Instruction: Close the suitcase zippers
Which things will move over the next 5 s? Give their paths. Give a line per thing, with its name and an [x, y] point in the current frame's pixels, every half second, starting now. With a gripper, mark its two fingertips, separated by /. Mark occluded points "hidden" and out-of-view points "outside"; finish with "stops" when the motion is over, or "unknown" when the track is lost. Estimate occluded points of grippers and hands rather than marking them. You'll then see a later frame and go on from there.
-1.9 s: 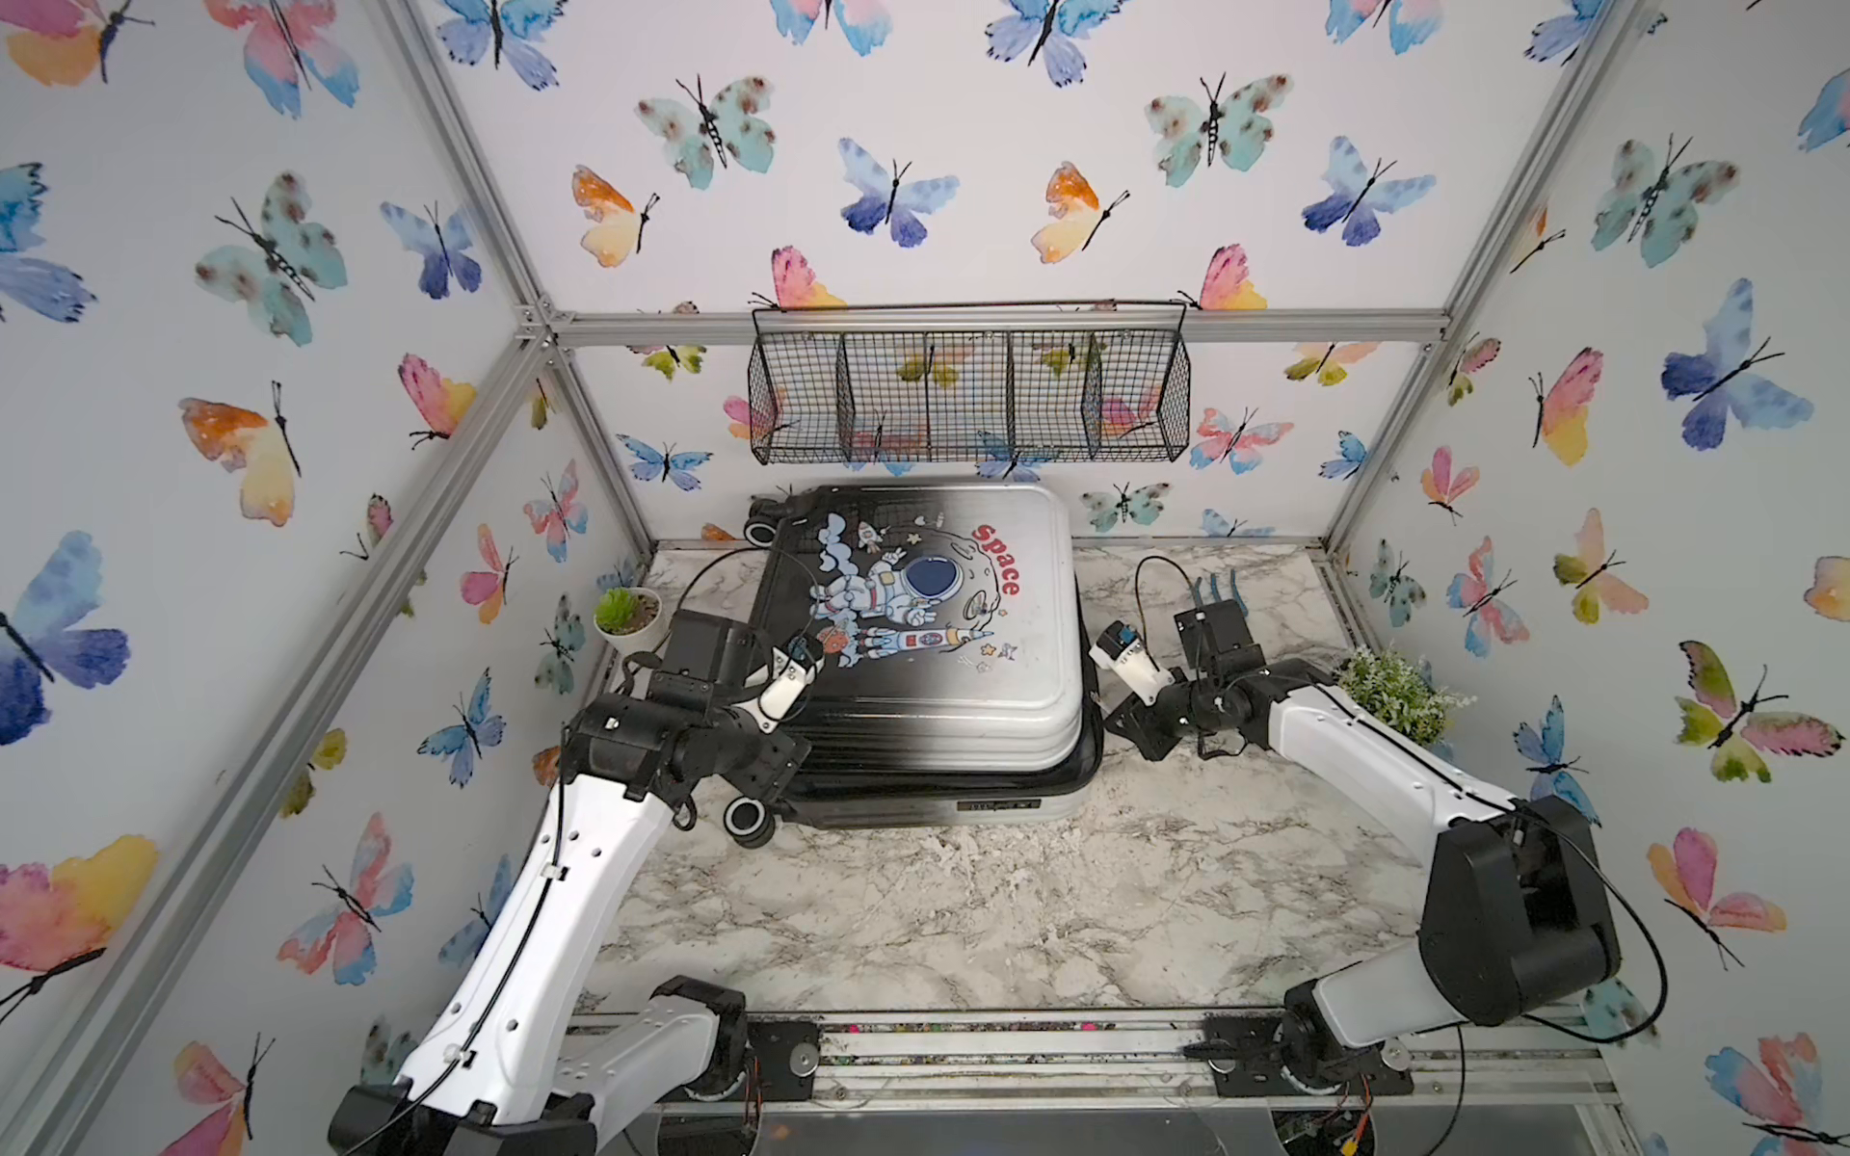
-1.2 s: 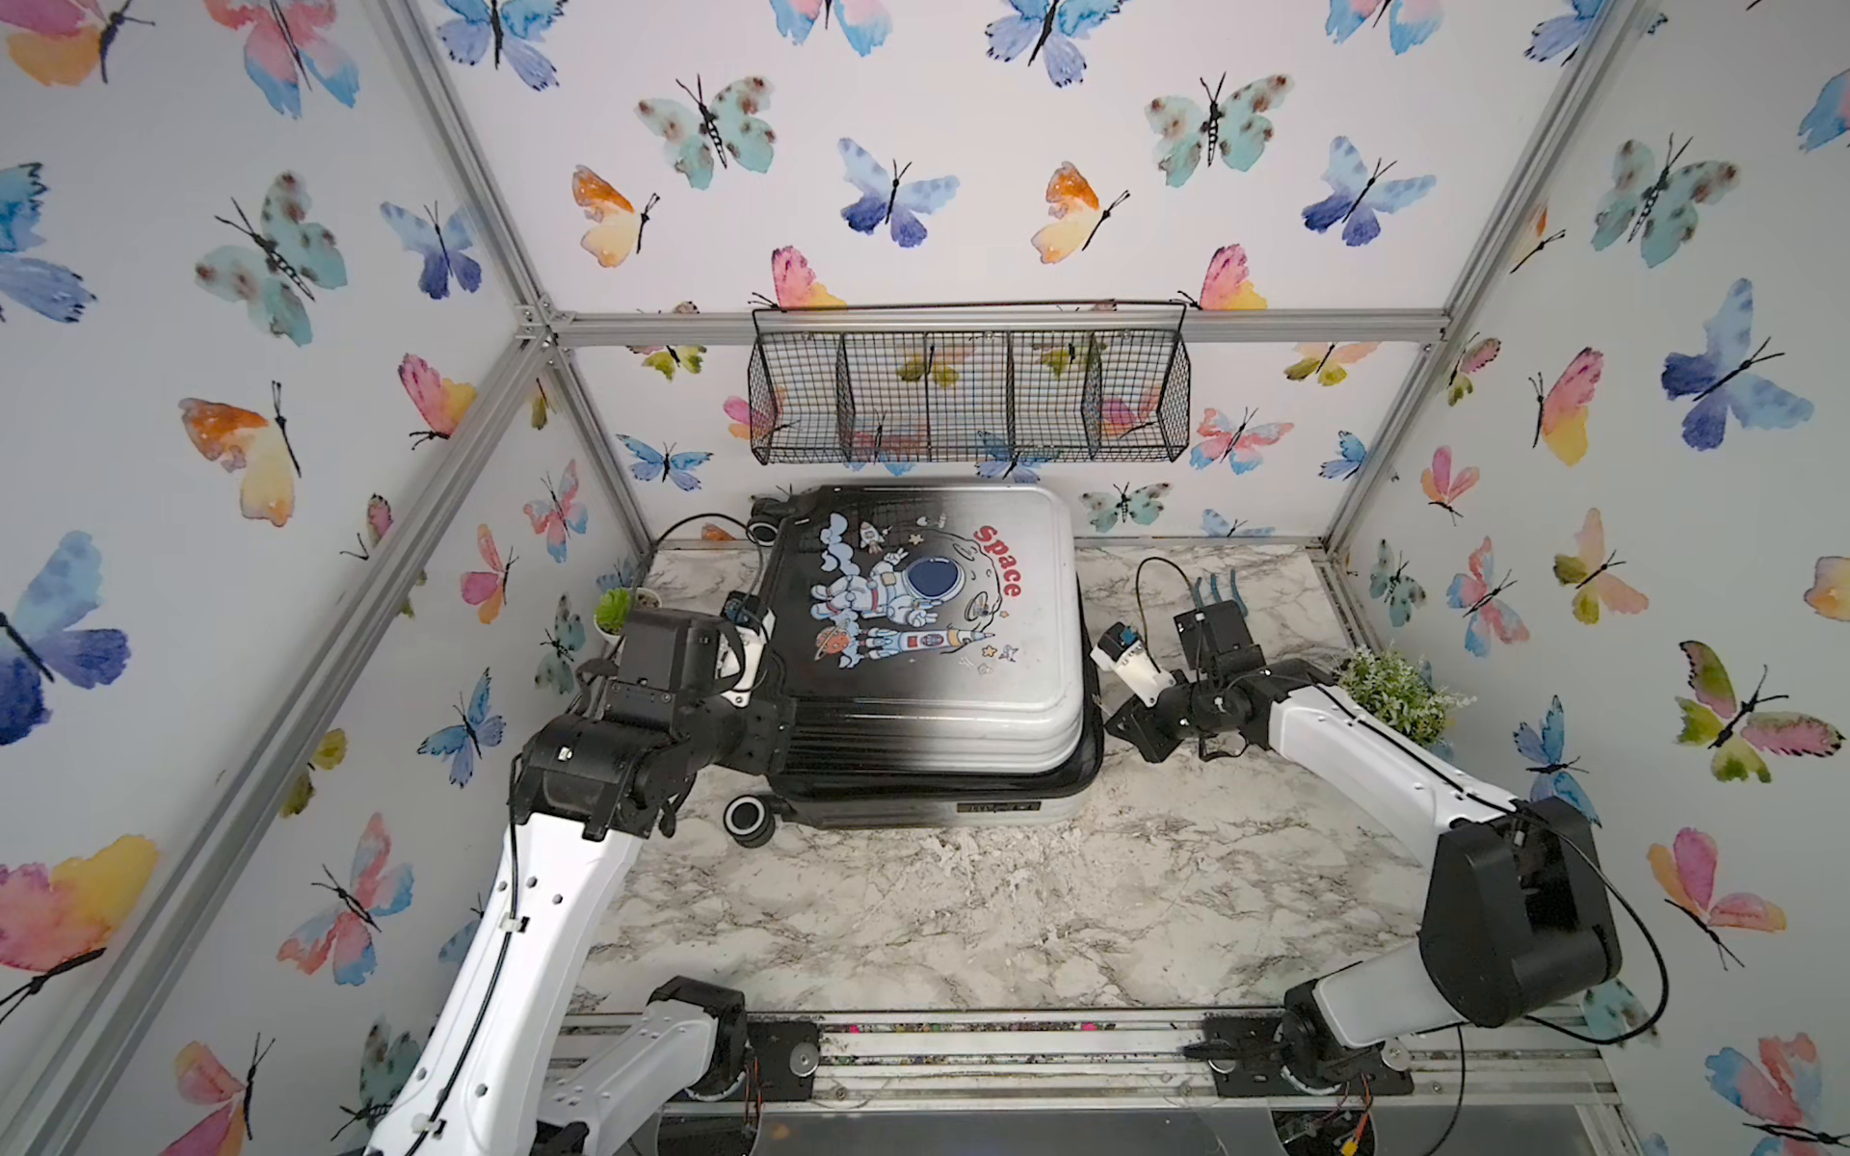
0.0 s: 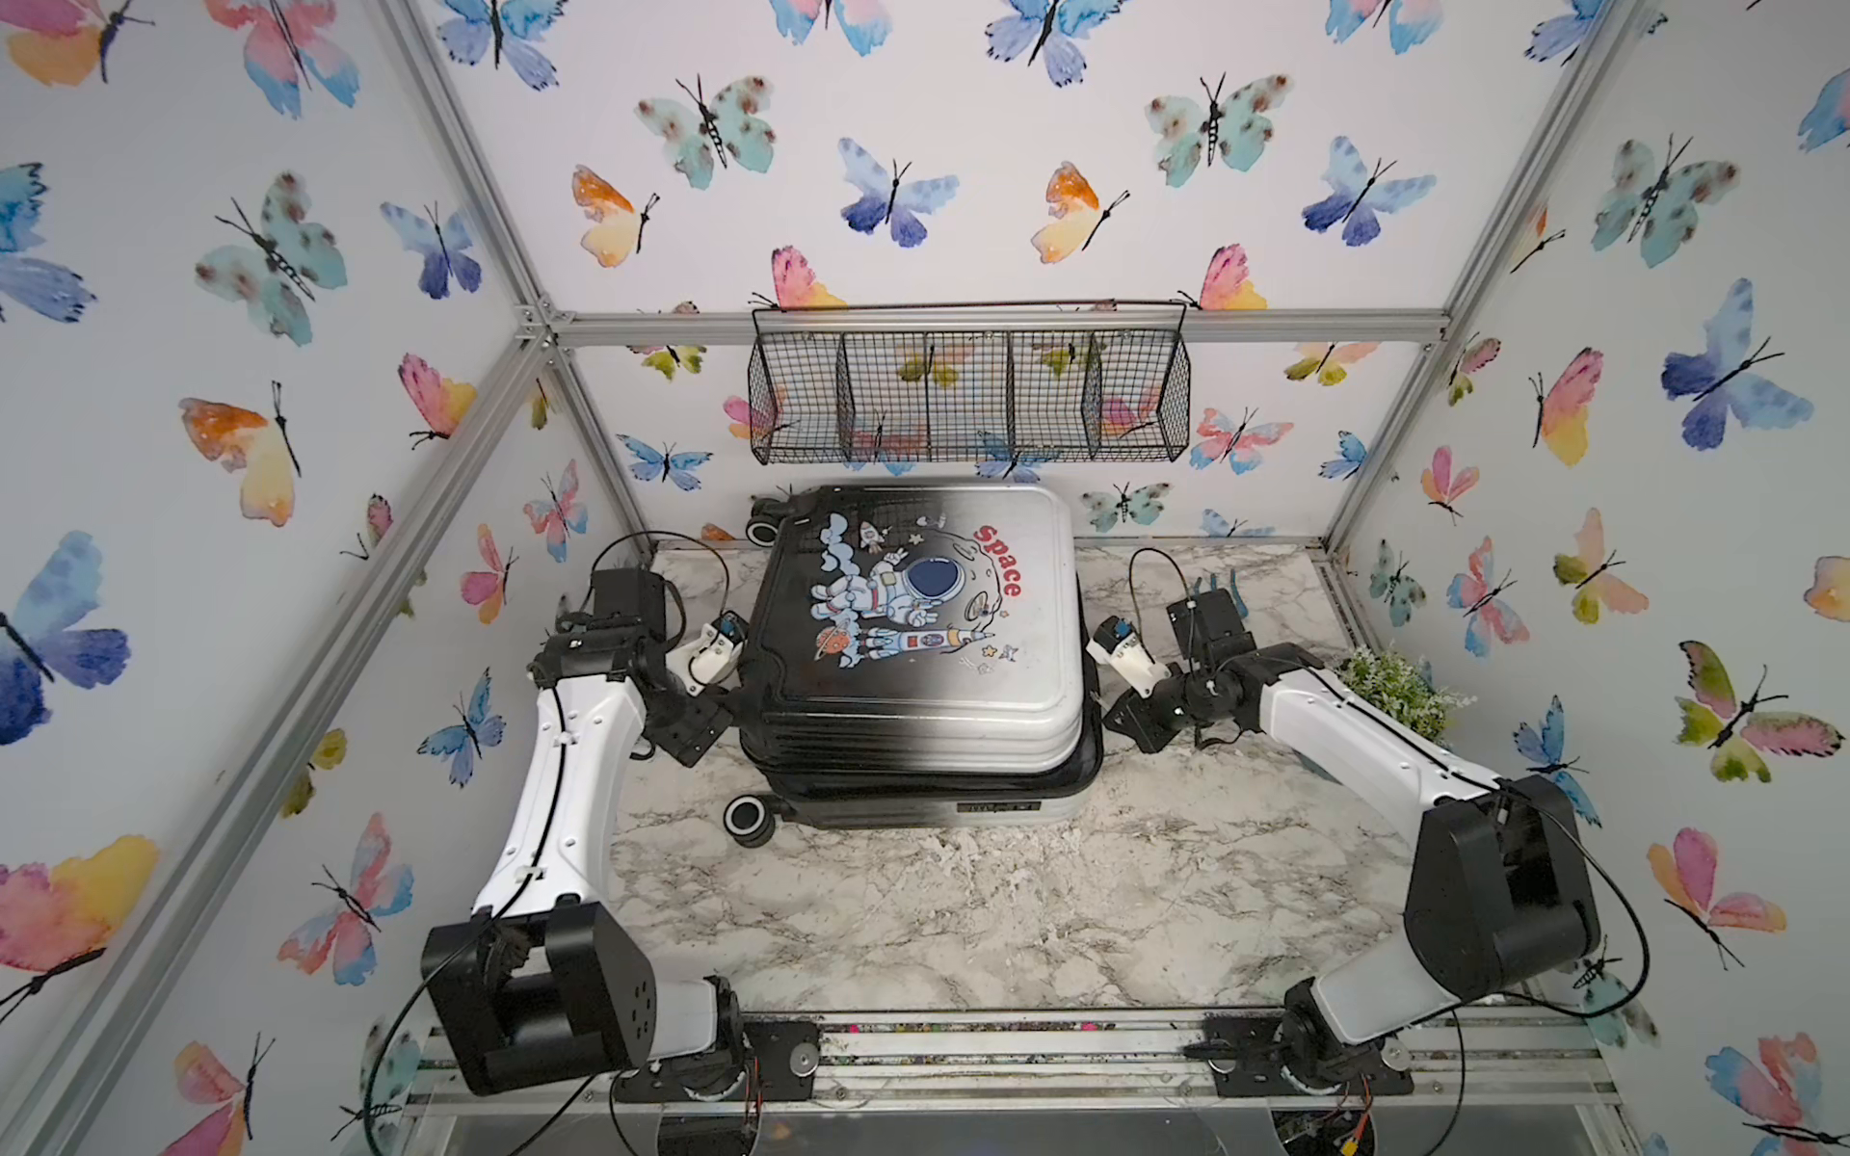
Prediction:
black and white astronaut suitcase: [922, 647] [932, 643] [942, 640] [949, 635] [951, 632] [959, 629] [995, 627] [1013, 627] [1024, 627] [1031, 629] [1039, 632]
robot's left gripper: [654, 694]/[707, 739] [706, 698]/[743, 742] [752, 714]/[774, 747] [748, 684]/[773, 718] [732, 673]/[767, 696] [740, 674]/[778, 689] [799, 697]/[838, 710] [833, 721]/[873, 729] [831, 720]/[872, 727] [880, 743]/[918, 747] [944, 770]/[981, 772]
robot's right gripper: [1109, 724]/[1113, 720] [1115, 714]/[1119, 710] [1130, 692]/[1135, 689] [1134, 703]/[1138, 700] [1134, 725]/[1139, 722] [1099, 772]/[1103, 770] [1021, 796]/[1025, 792] [919, 821]/[922, 816] [898, 816]/[901, 811] [968, 822]/[972, 817] [1039, 839]/[1042, 834]

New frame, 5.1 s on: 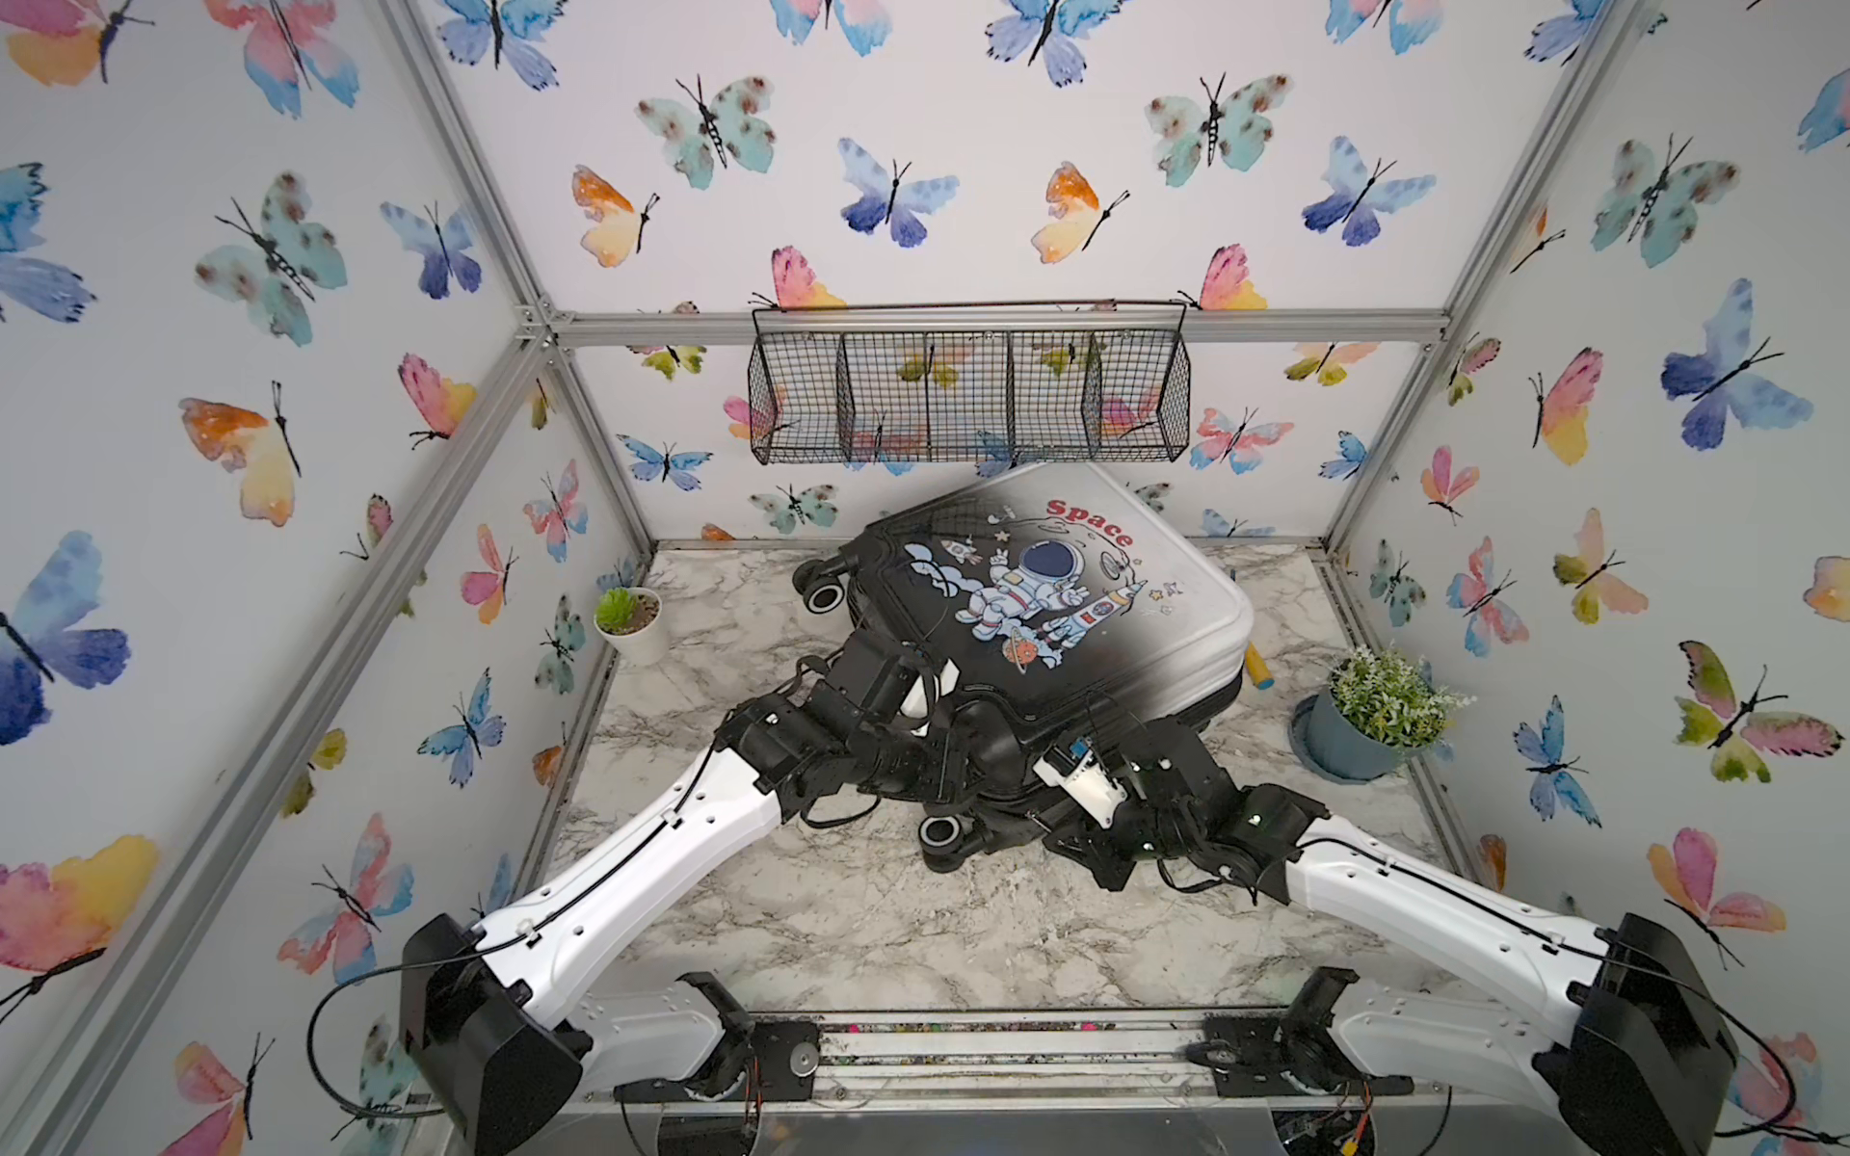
robot's left gripper: [949, 775]/[986, 778] [923, 745]/[999, 766] [768, 603]/[845, 638] [766, 551]/[824, 593] [812, 556]/[839, 577] [803, 556]/[834, 578] [771, 587]/[816, 613] [804, 578]/[838, 600] [810, 583]/[834, 600] [809, 593]/[836, 606] [802, 611]/[832, 623]
robot's right gripper: [1048, 841]/[1051, 836] [1068, 834]/[1072, 829] [1069, 834]/[1073, 829] [1069, 832]/[1073, 827] [1068, 828]/[1072, 824] [1068, 828]/[1072, 823] [1064, 825]/[1067, 821] [1064, 825]/[1067, 821] [1066, 826]/[1069, 822] [1051, 846]/[1055, 841] [1016, 860]/[1020, 854]

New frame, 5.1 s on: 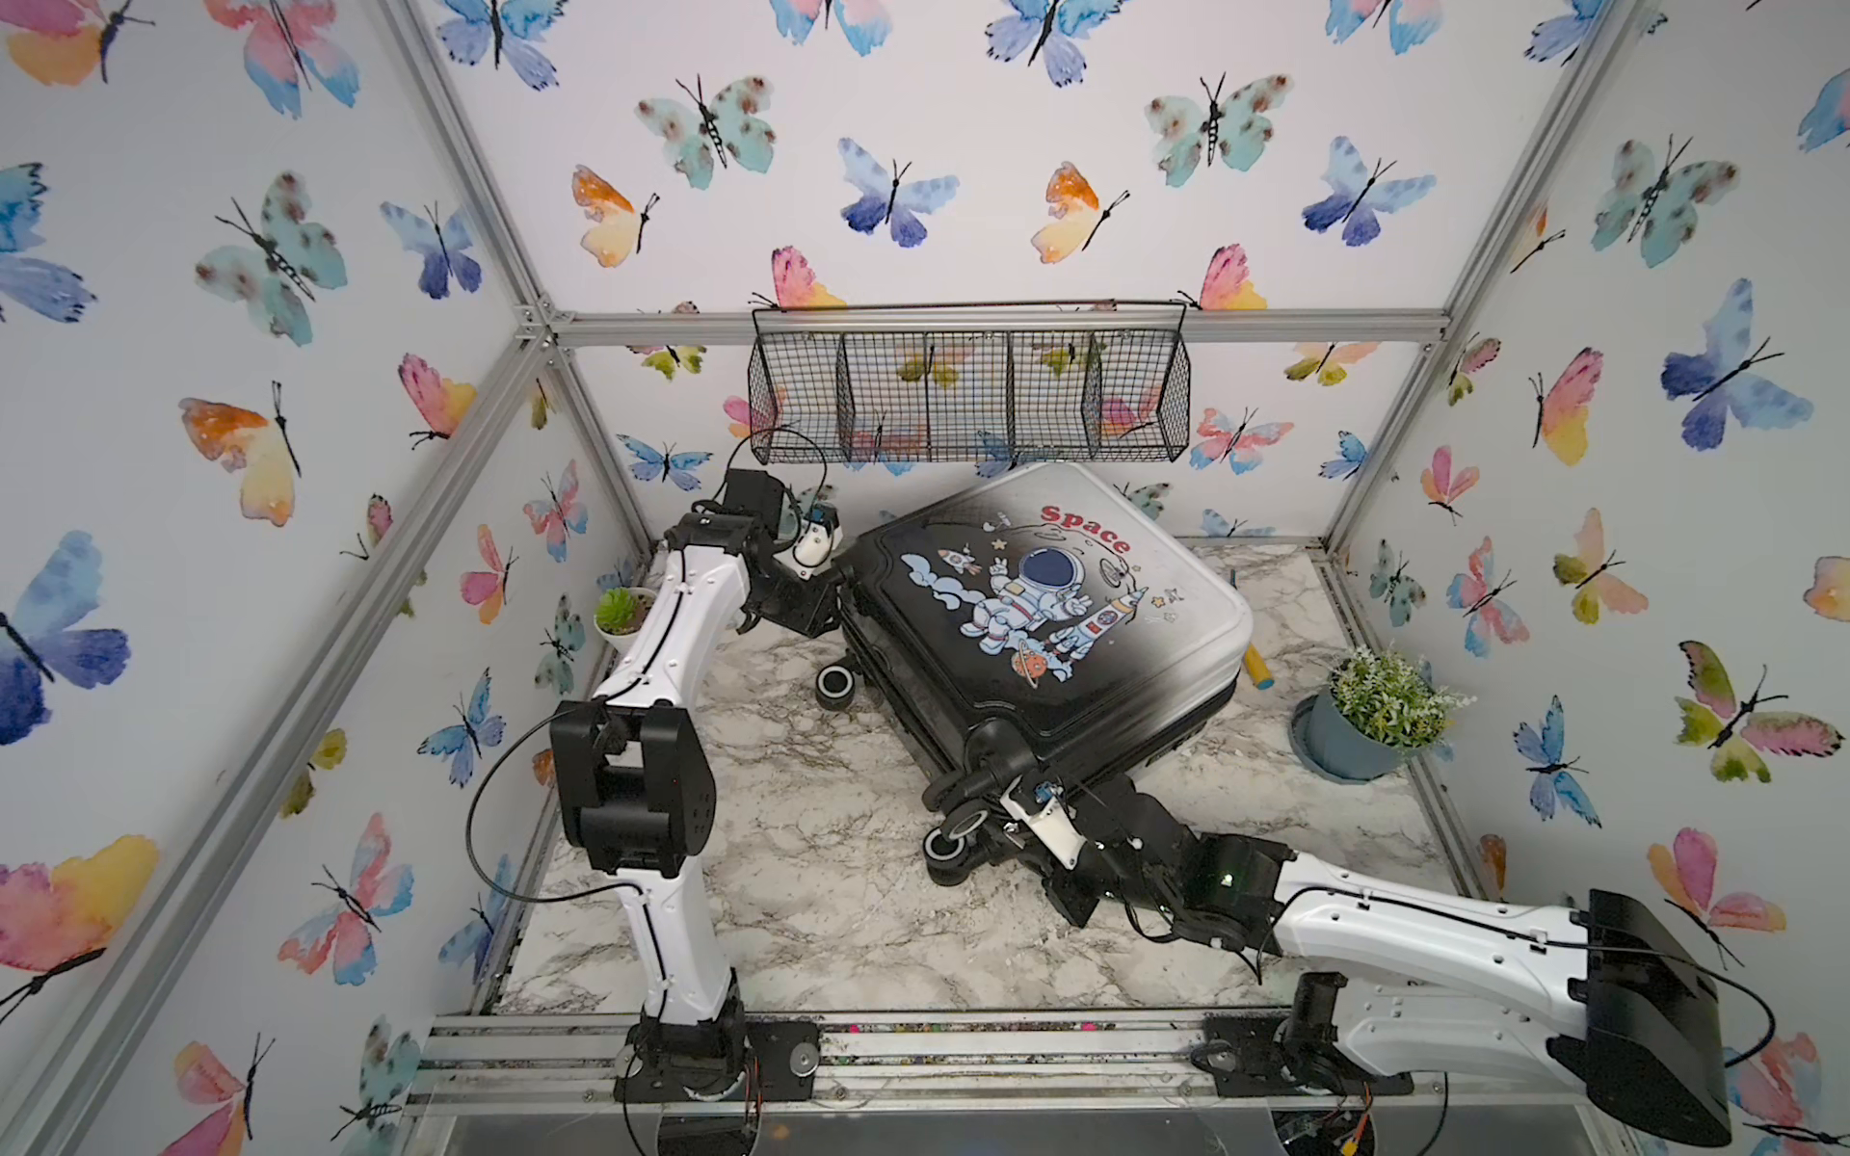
black and white astronaut suitcase: [1032, 644] [1009, 656] [989, 656] [922, 656] [970, 642] [1007, 635] [1038, 632] [1069, 630] [1096, 625] stops
robot's left gripper: [802, 608]/[833, 620] [778, 622]/[815, 628] [775, 604]/[814, 597] [722, 670]/[763, 653] [828, 742]/[868, 724] [923, 739]/[961, 720] [984, 755]/[1021, 736] [991, 748]/[1028, 728] [1013, 740]/[1047, 718] [1006, 755]/[1040, 739] [970, 763]/[1015, 756]
robot's right gripper: [1015, 859]/[1018, 853] [1010, 863]/[1013, 857] [1007, 838]/[1010, 832] [1053, 780]/[1057, 774] [1096, 776]/[1102, 773] [1028, 764]/[1033, 760] [963, 771]/[966, 767] [950, 763]/[952, 760] [977, 761]/[982, 756] [1039, 778]/[1074, 744] [1132, 697]/[1193, 685]

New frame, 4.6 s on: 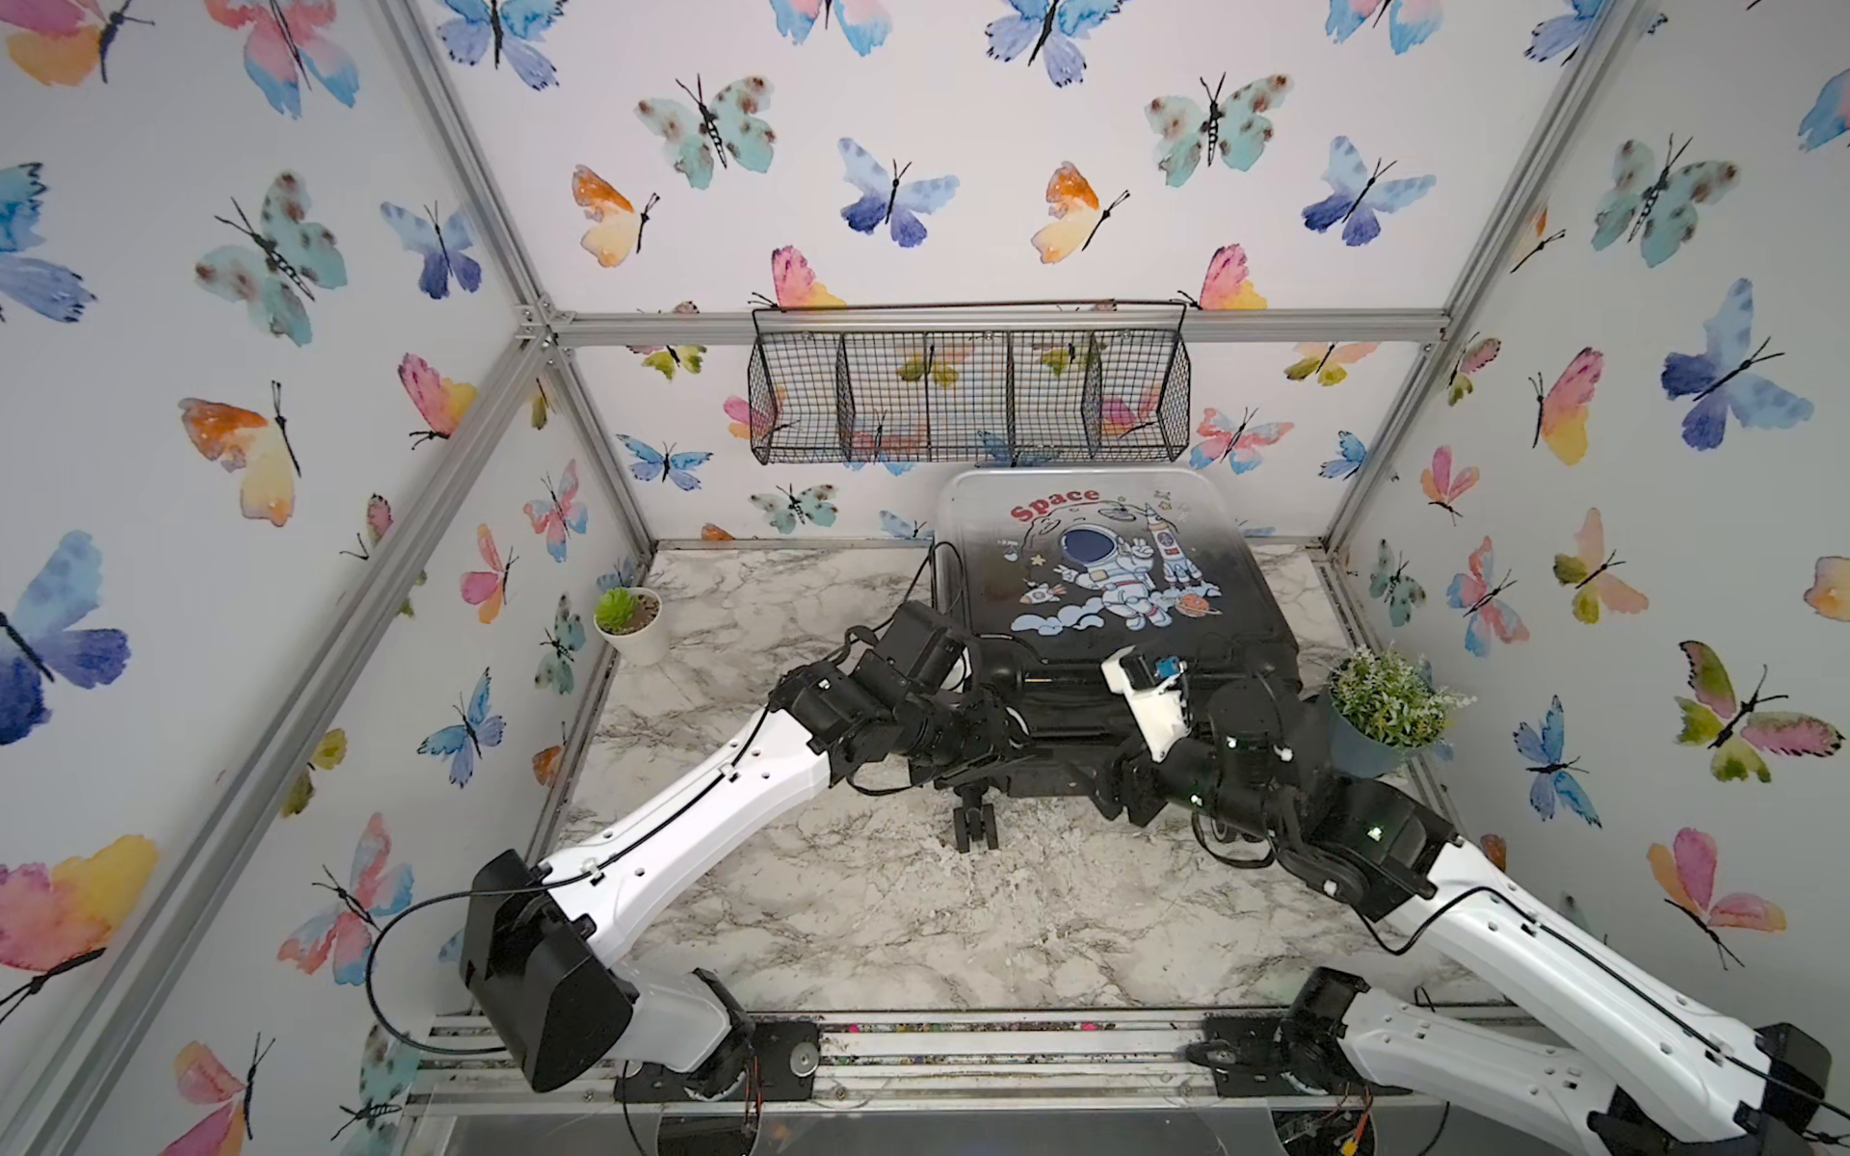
robot's left gripper: [996, 762]/[1030, 748] [962, 751]/[1025, 745] [823, 656]/[905, 654] [807, 690]/[867, 709] [847, 708]/[890, 749] [884, 673]/[915, 712] [919, 669]/[938, 702] [931, 691]/[941, 714] [938, 690]/[943, 700] [932, 664]/[939, 682] [946, 678]/[952, 699]
robot's right gripper: [1057, 752]/[1098, 719] [1164, 693]/[1235, 689] [1245, 724]/[1321, 738] [1254, 717]/[1306, 722] [1238, 721]/[1313, 729] [1241, 751]/[1290, 761] [1254, 741]/[1295, 746] [1259, 724]/[1301, 726] [1260, 720]/[1303, 720] [1273, 713]/[1315, 712] [1280, 698]/[1322, 695]

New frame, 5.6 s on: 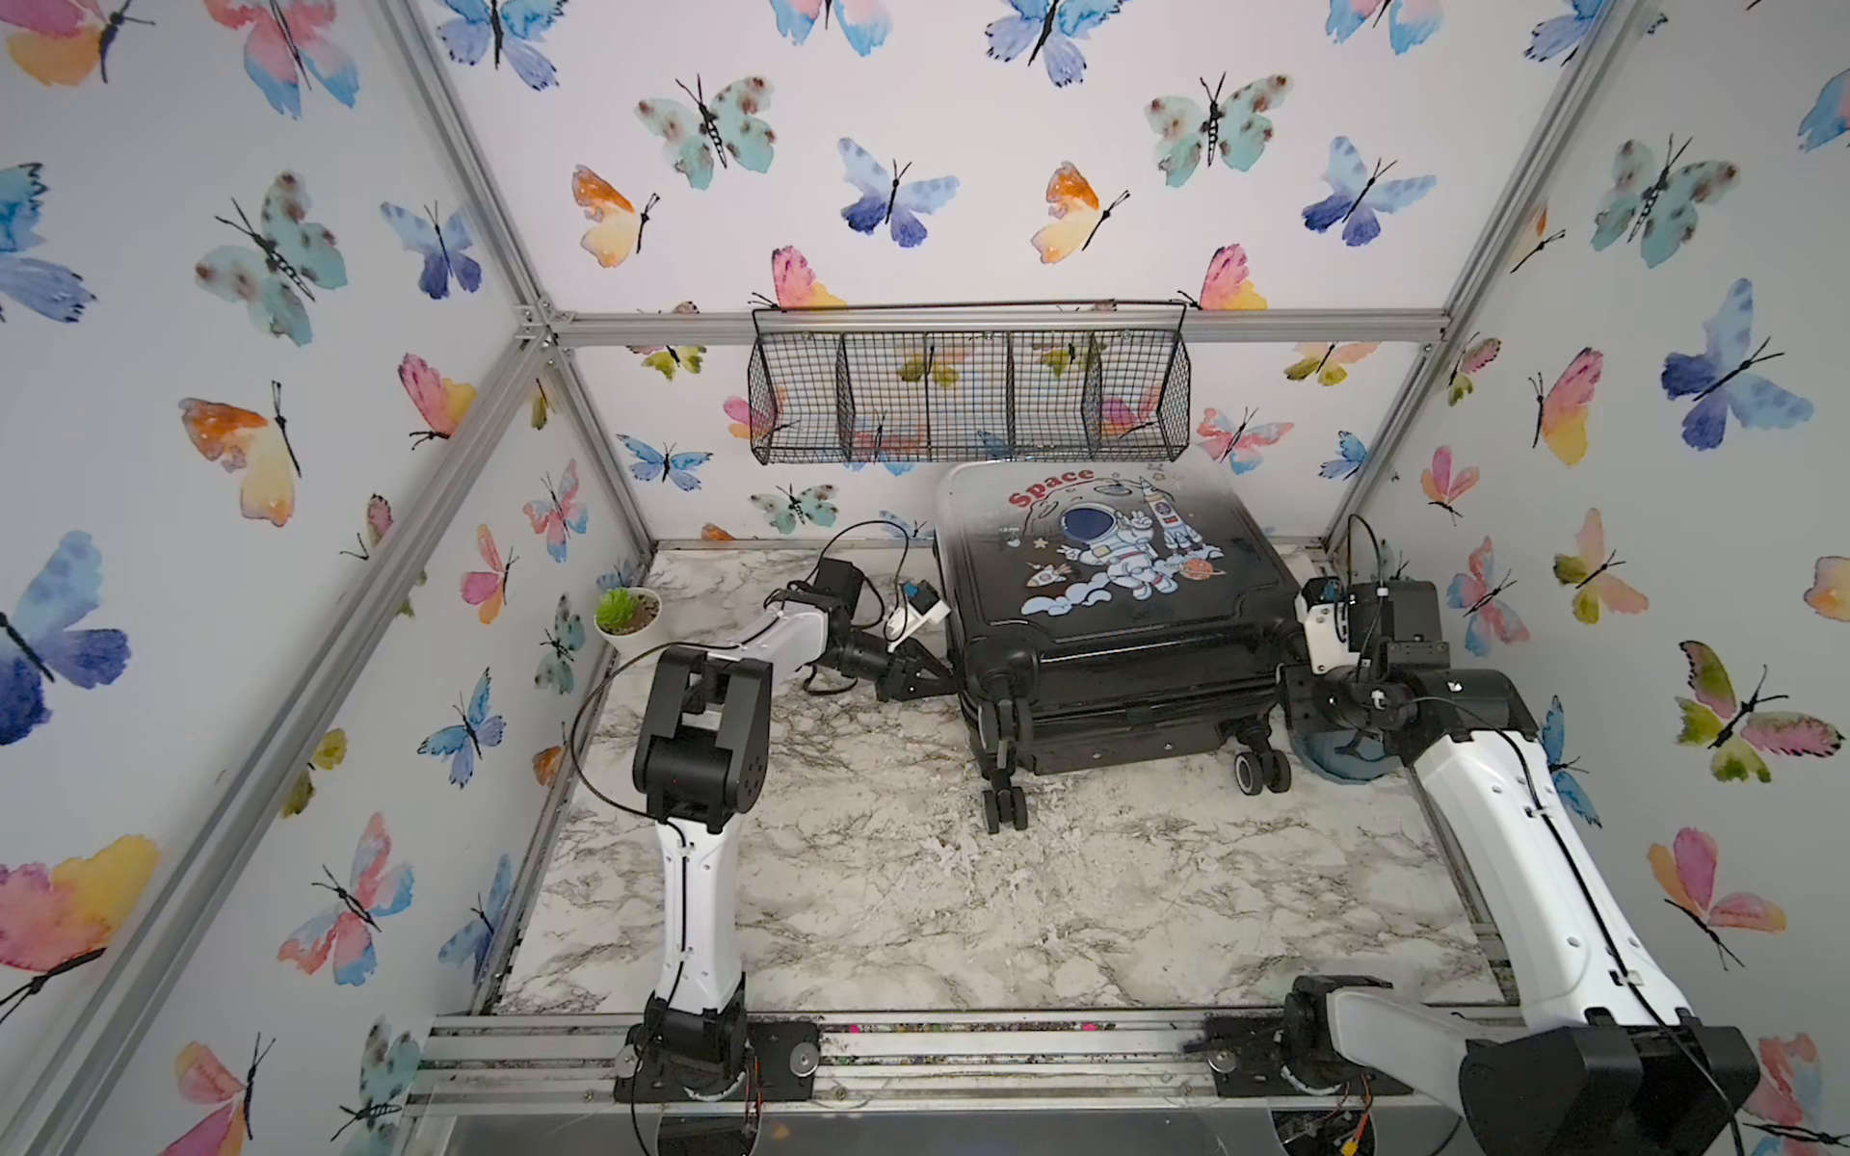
robot's left gripper: [955, 680]/[956, 686] [948, 683]/[948, 684] [936, 701]/[937, 703] [957, 760]/[957, 762] [914, 679]/[935, 709] [938, 678]/[948, 703] [951, 686]/[956, 701] [956, 694]/[956, 696] [943, 719]/[944, 721] [955, 757]/[956, 759] [956, 782]/[957, 784]
robot's right gripper: [1281, 692]/[1323, 689] [1282, 692]/[1325, 689] [1275, 714]/[1317, 711] [1272, 720]/[1314, 721] [1263, 716]/[1303, 717] [1262, 710]/[1302, 709] [1264, 705]/[1305, 704] [1266, 705]/[1307, 703] [1269, 708]/[1309, 705] [1273, 721]/[1314, 720] [1267, 726]/[1308, 728]

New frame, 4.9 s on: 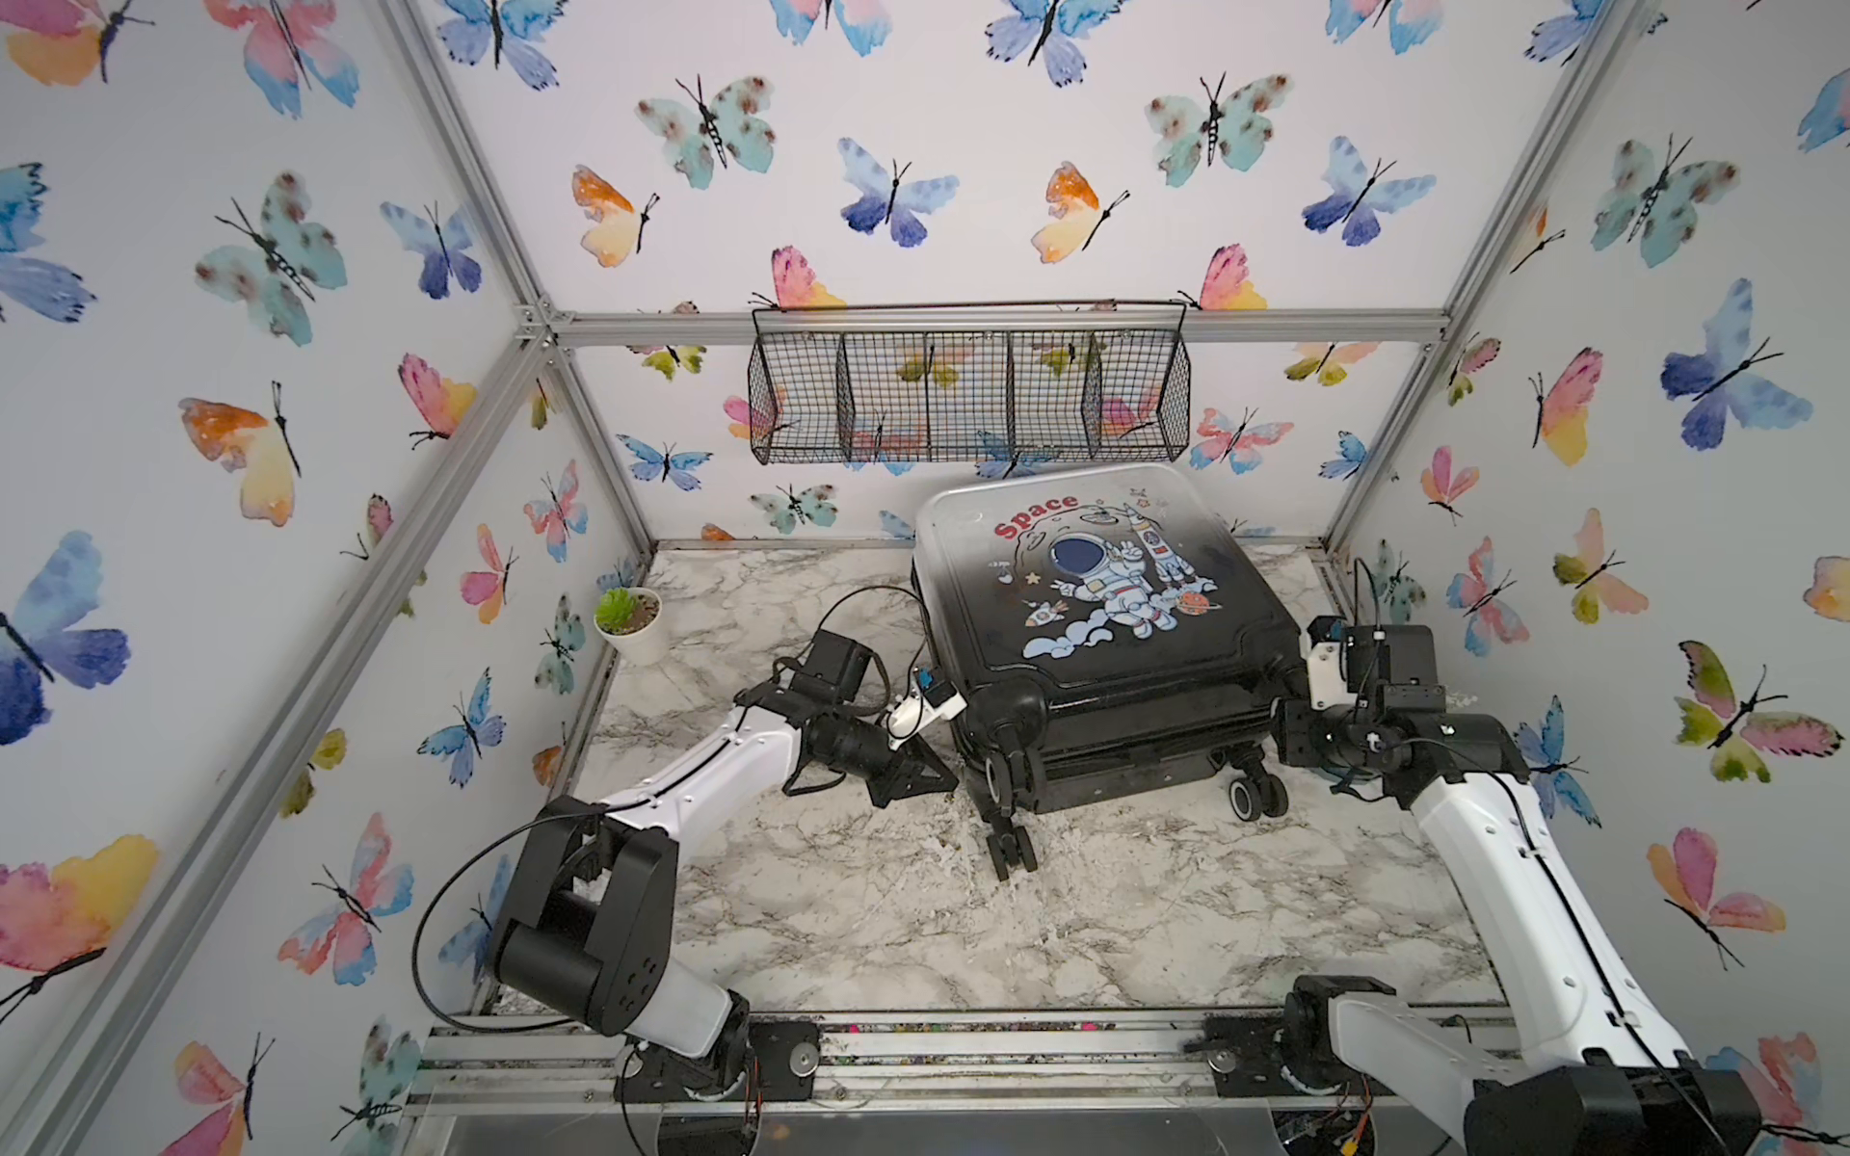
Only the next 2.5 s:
black and white astronaut suitcase: [1101, 639] [1076, 632] [1054, 629] [1044, 639] [1010, 650] [1003, 650]
robot's left gripper: [957, 782]/[958, 784] [967, 774]/[968, 776] [951, 765]/[956, 778] [807, 712]/[853, 731] [725, 673]/[786, 672] [680, 667]/[756, 658]
robot's right gripper: [1268, 727]/[1309, 728] [1235, 679]/[1272, 684] [1211, 703]/[1246, 709] [1199, 738]/[1232, 742] [1143, 777]/[1173, 777] [1163, 708]/[1239, 701]

